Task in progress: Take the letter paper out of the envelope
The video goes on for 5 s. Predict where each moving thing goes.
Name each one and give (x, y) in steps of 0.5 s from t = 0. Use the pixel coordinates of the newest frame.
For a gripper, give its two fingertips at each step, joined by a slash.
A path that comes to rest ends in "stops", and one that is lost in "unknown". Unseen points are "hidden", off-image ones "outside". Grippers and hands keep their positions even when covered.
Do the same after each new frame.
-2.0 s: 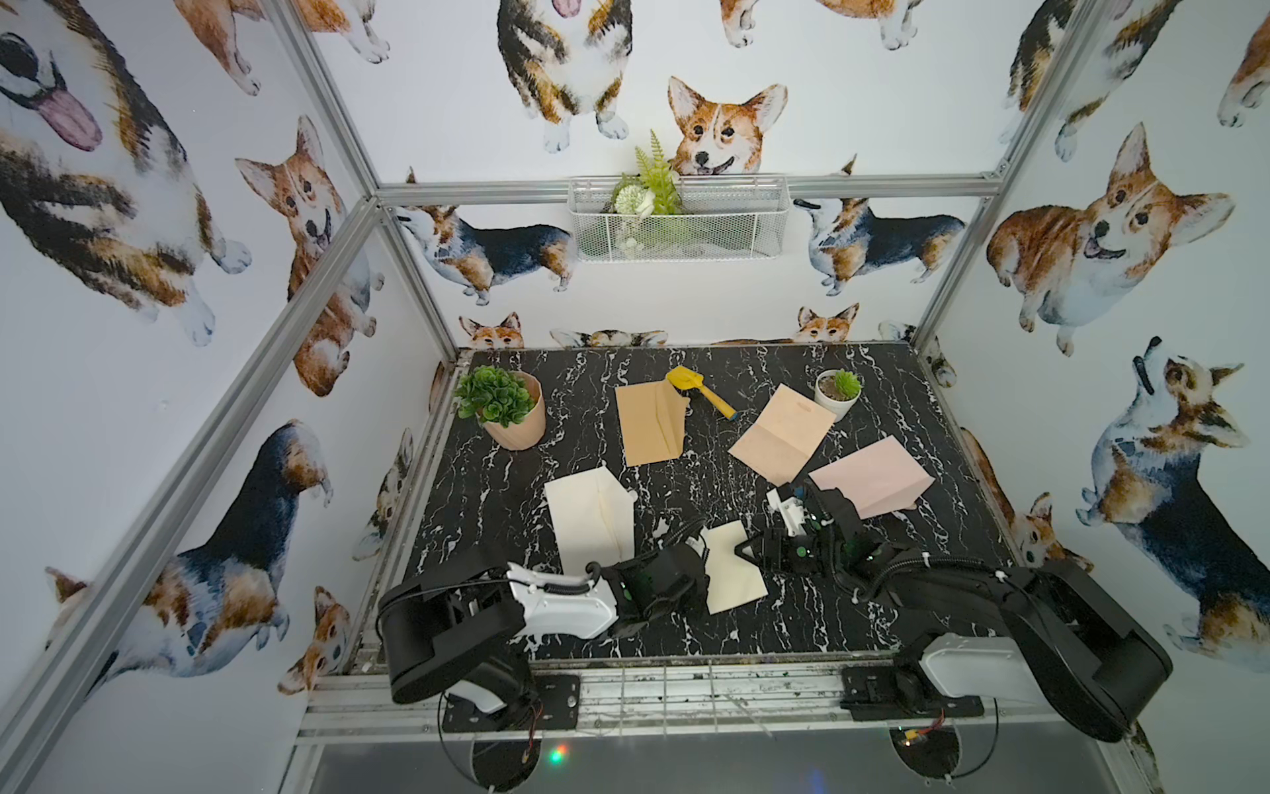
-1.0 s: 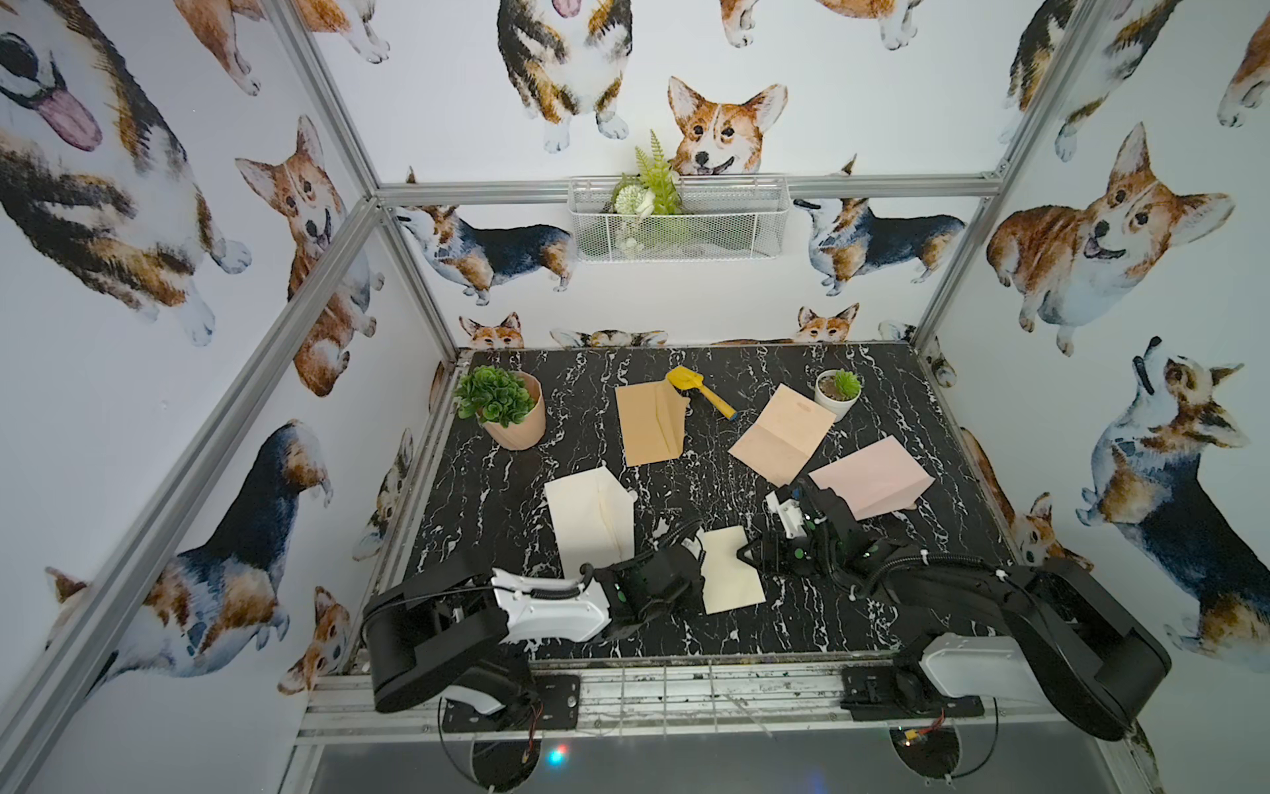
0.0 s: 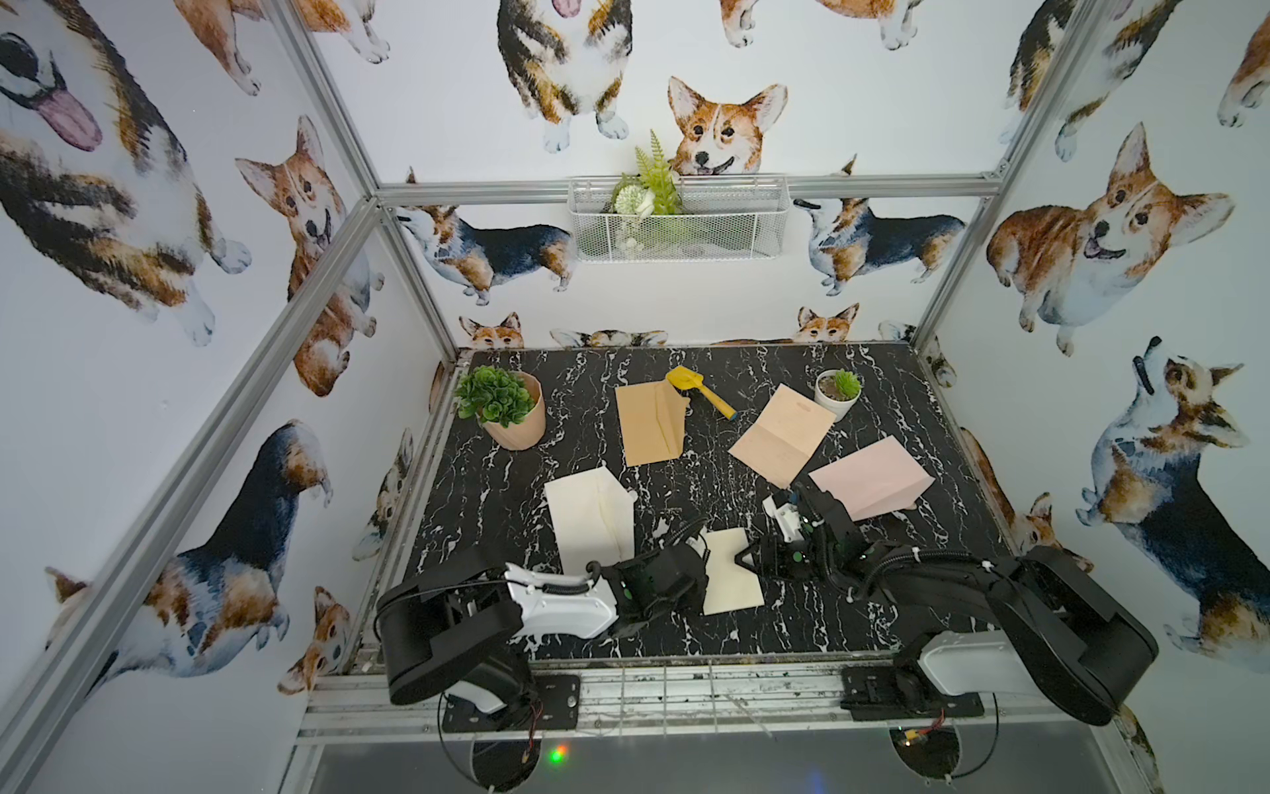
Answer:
robot's right gripper: (736, 560)/(751, 564) (729, 556)/(741, 560) (734, 549)/(749, 551) (747, 563)/(765, 565) (738, 562)/(753, 565) (734, 562)/(749, 565) (749, 559)/(767, 560) (747, 565)/(764, 566) (739, 565)/(755, 567) (738, 565)/(754, 567) (761, 559)/(782, 559)

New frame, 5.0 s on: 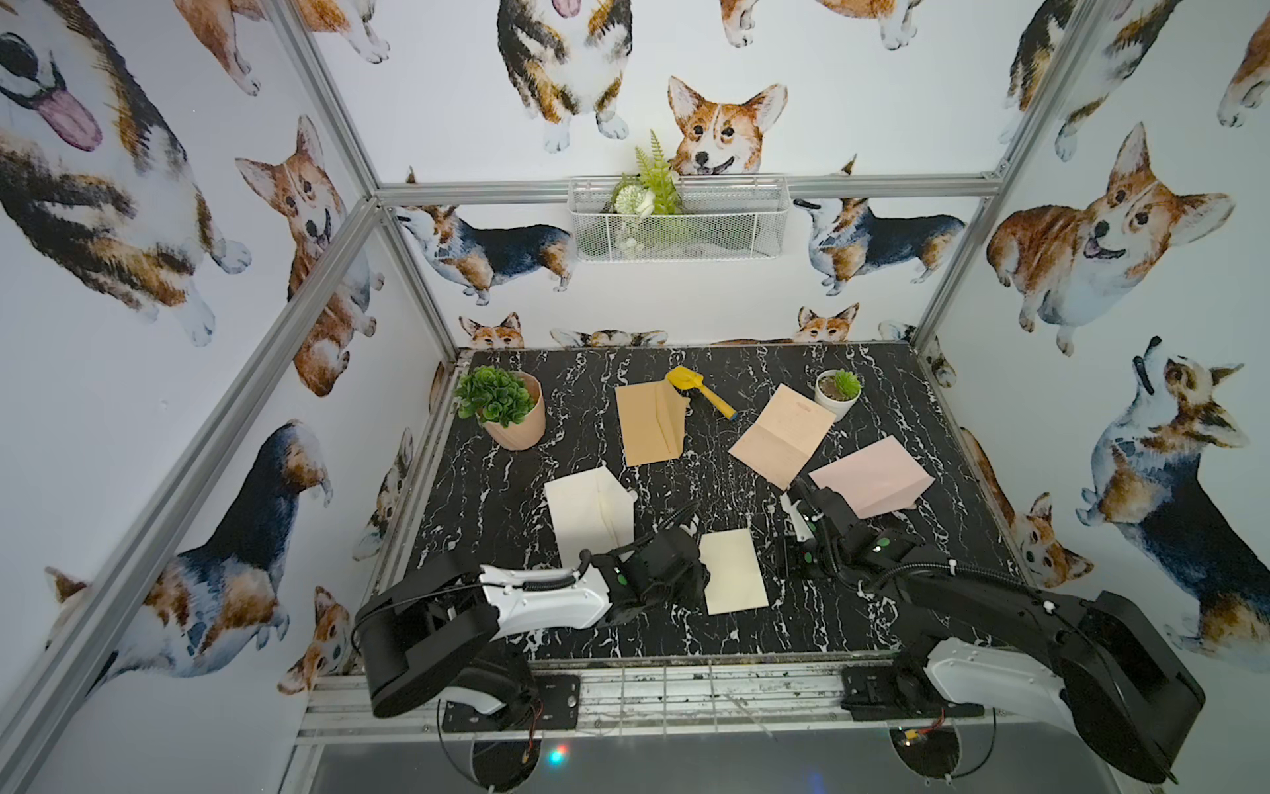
robot's left gripper: (685, 569)/(708, 576) (702, 572)/(724, 577) (727, 576)/(745, 581) (710, 574)/(733, 580) (706, 580)/(717, 583) stops
robot's right gripper: (761, 559)/(782, 558) (751, 566)/(770, 566) (738, 566)/(756, 566) (747, 563)/(768, 562) (761, 567)/(784, 567) (752, 571)/(773, 572) (745, 567)/(764, 569) (754, 566)/(775, 567) (758, 576)/(778, 578) (750, 574)/(769, 576) (746, 575)/(764, 578)

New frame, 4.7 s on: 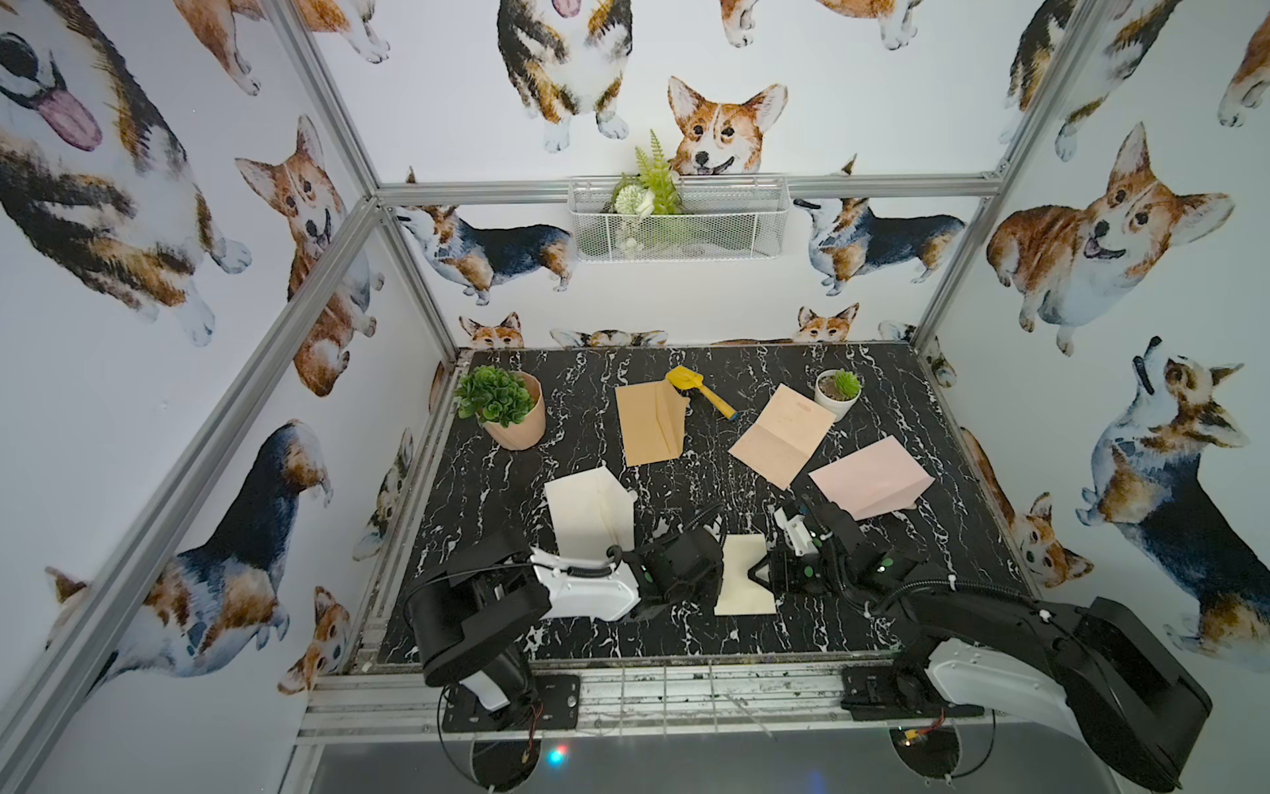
cream and peach letter paper: (744, 574) (742, 577) (741, 580) (739, 582) (753, 569) (757, 531) (732, 524) (700, 543) (693, 555) (702, 552) (706, 562)
robot's left gripper: (711, 572)/(719, 575) (709, 573)/(717, 576) (709, 573)/(717, 576) (710, 573)/(718, 576) (699, 578)/(707, 581) (675, 573)/(684, 576) (646, 566)/(650, 567) (647, 568)/(648, 568) (649, 554)/(650, 554) (682, 564)/(683, 564) (689, 567)/(689, 567)
robot's right gripper: (749, 575)/(767, 578) (746, 577)/(763, 580) (745, 585)/(762, 587) (756, 592)/(759, 593) (767, 575)/(768, 575) (784, 527)/(784, 527) (756, 526)/(756, 525) (718, 562)/(718, 562) (711, 579)/(711, 578) (712, 595)/(713, 594) (707, 611)/(707, 610)

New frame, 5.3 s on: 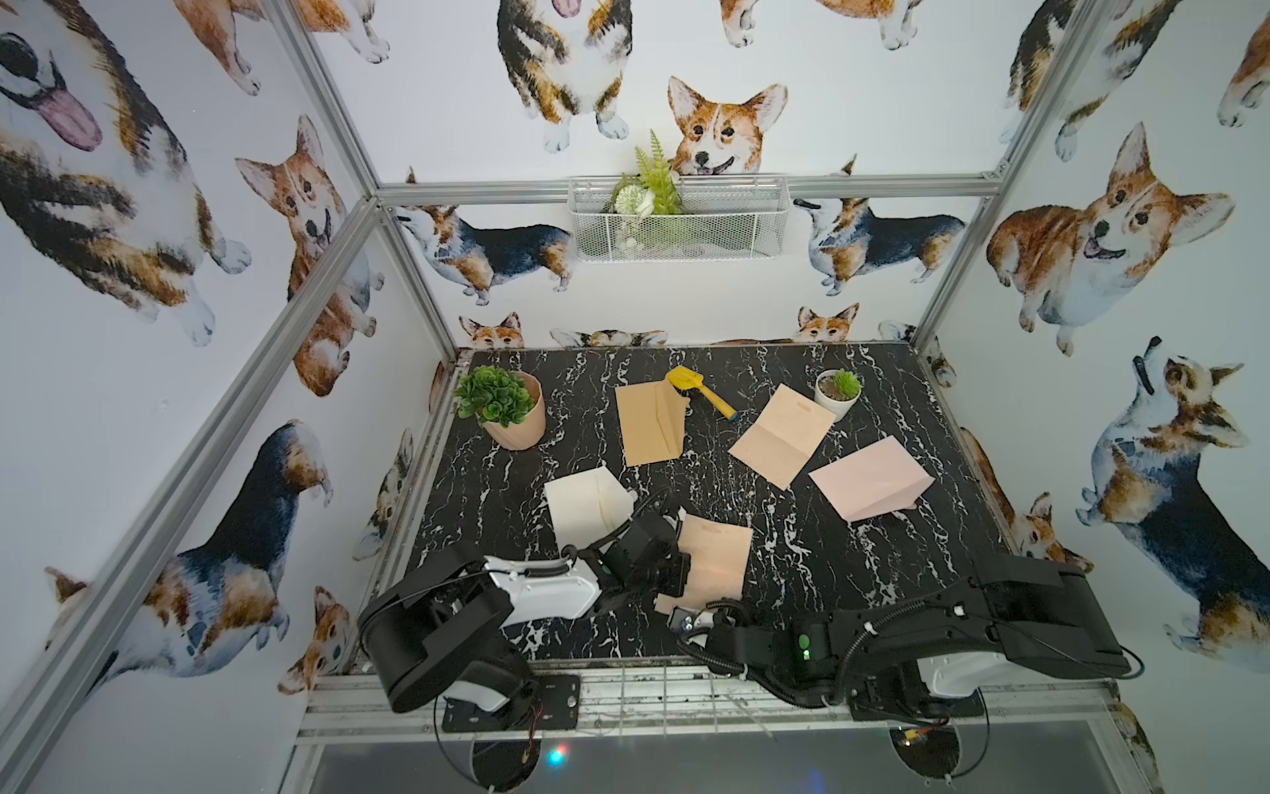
cream and peach letter paper: (704, 568) (706, 571) (707, 573) (705, 574) (708, 574) (702, 574) (701, 574) (695, 570) (694, 553) (702, 516) (701, 490)
robot's left gripper: (689, 567)/(689, 567) (696, 565)/(697, 565) (695, 566)/(695, 566) (696, 566)/(696, 566) (694, 567)/(694, 567) (692, 567)/(692, 567) (687, 566)/(687, 566) (686, 567)/(686, 567) (682, 564)/(682, 564) (660, 557)/(660, 557) (637, 561)/(637, 561)
robot's right gripper: (705, 621)/(705, 620) (686, 627)/(692, 611) (742, 558)/(744, 557) (726, 554)/(727, 553) (701, 555)/(701, 555) (732, 532)/(736, 532) (744, 568)/(761, 568) (718, 559)/(722, 559) (723, 541)/(724, 541) (732, 507)/(733, 508) (731, 483)/(731, 483)

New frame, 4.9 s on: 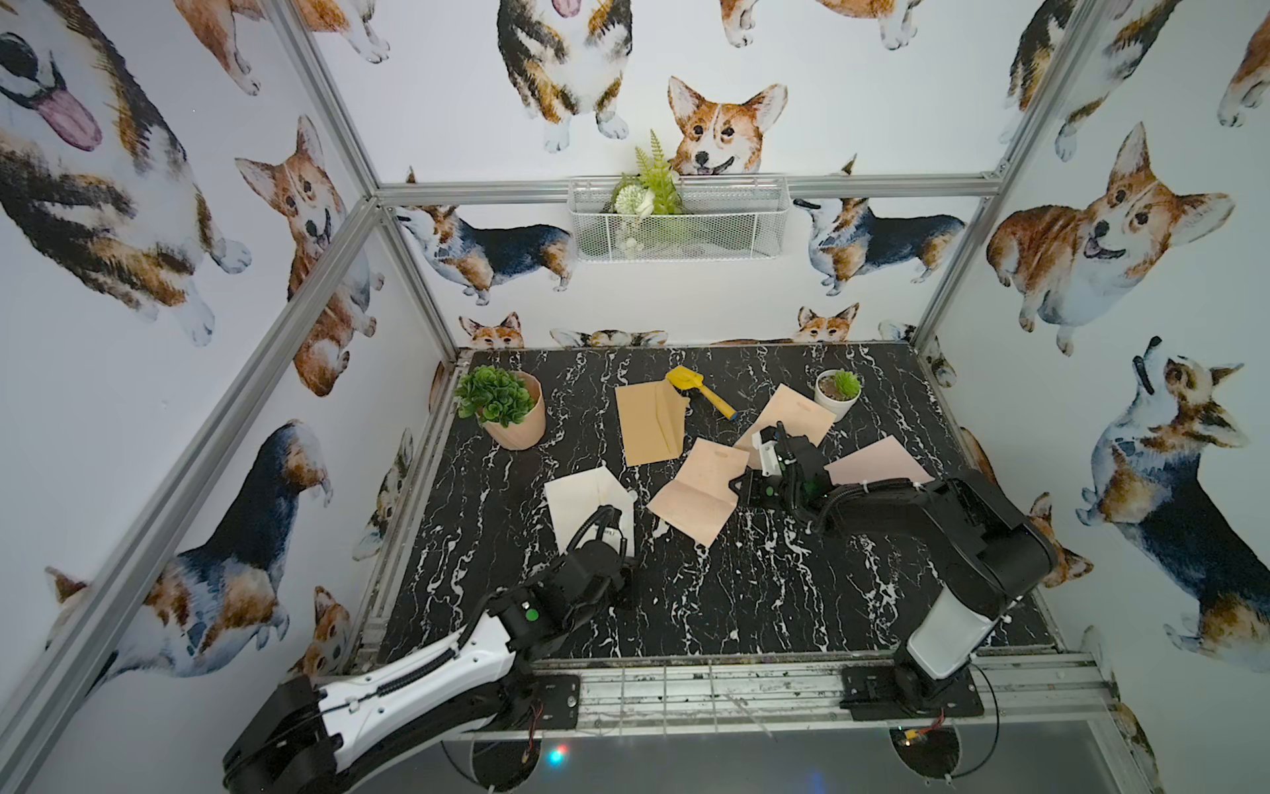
white envelope: (591, 522) (591, 522) (591, 522) (591, 522) (591, 522) (591, 522) (599, 519) (630, 502) (675, 474) (669, 480) (666, 487)
robot's left gripper: (638, 561)/(639, 561) (631, 565)/(632, 565) (626, 562)/(627, 563) (619, 513)/(620, 513) (596, 490)/(597, 489) (588, 487)/(592, 487) (589, 488)/(593, 487) (586, 489)/(609, 487) (605, 481)/(632, 488) (634, 479)/(655, 491) (642, 479)/(654, 488)
robot's right gripper: (731, 485)/(731, 485) (729, 473)/(732, 474) (735, 477)/(752, 479) (693, 522)/(713, 516) (646, 530)/(666, 523) (626, 531)/(645, 524) (628, 526)/(629, 526) (663, 501)/(663, 501) (707, 493)/(707, 492) (709, 499)/(710, 499) (707, 503)/(708, 503)

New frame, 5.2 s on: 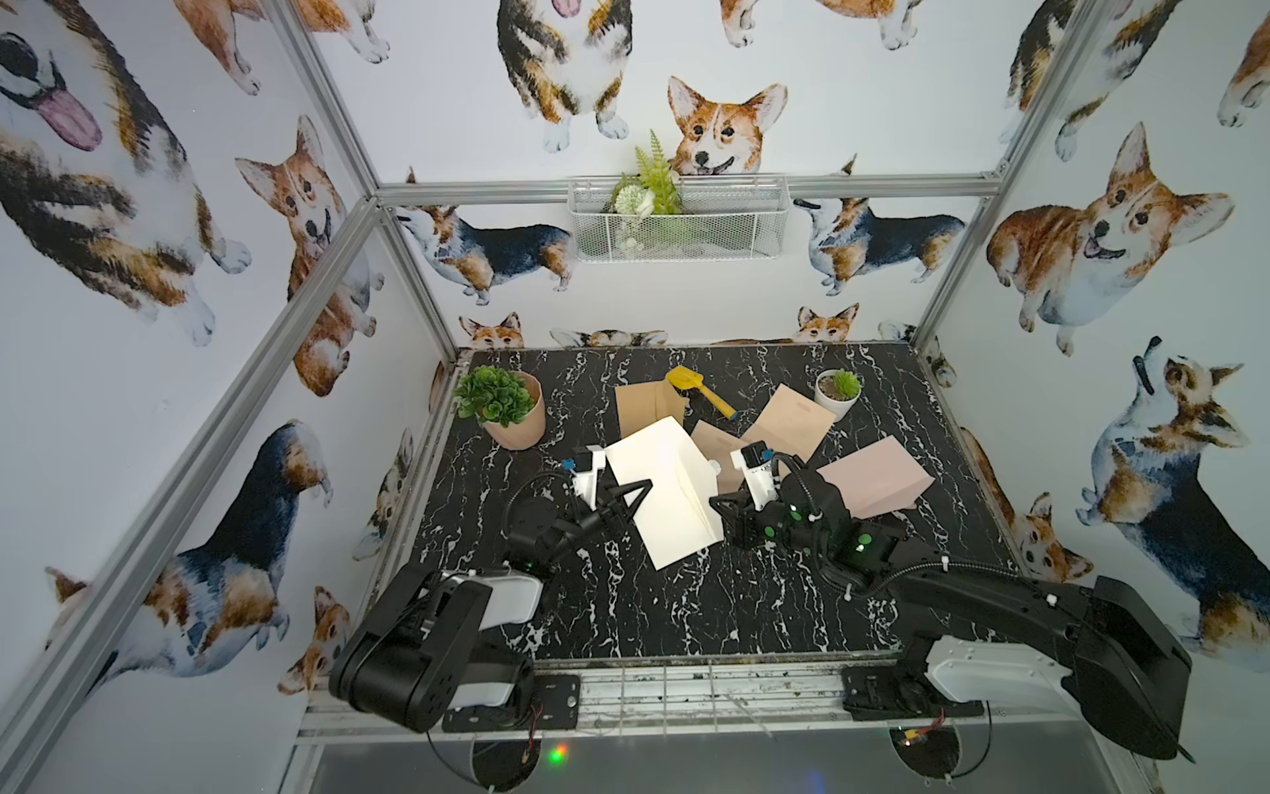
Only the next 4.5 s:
white envelope: (665, 490) (666, 490) (670, 492) (680, 500) (682, 503) (681, 503) (682, 505) stops
robot's left gripper: (647, 480)/(650, 483) (649, 483)/(649, 483) (656, 487)/(656, 487) (671, 500)/(671, 500) stops

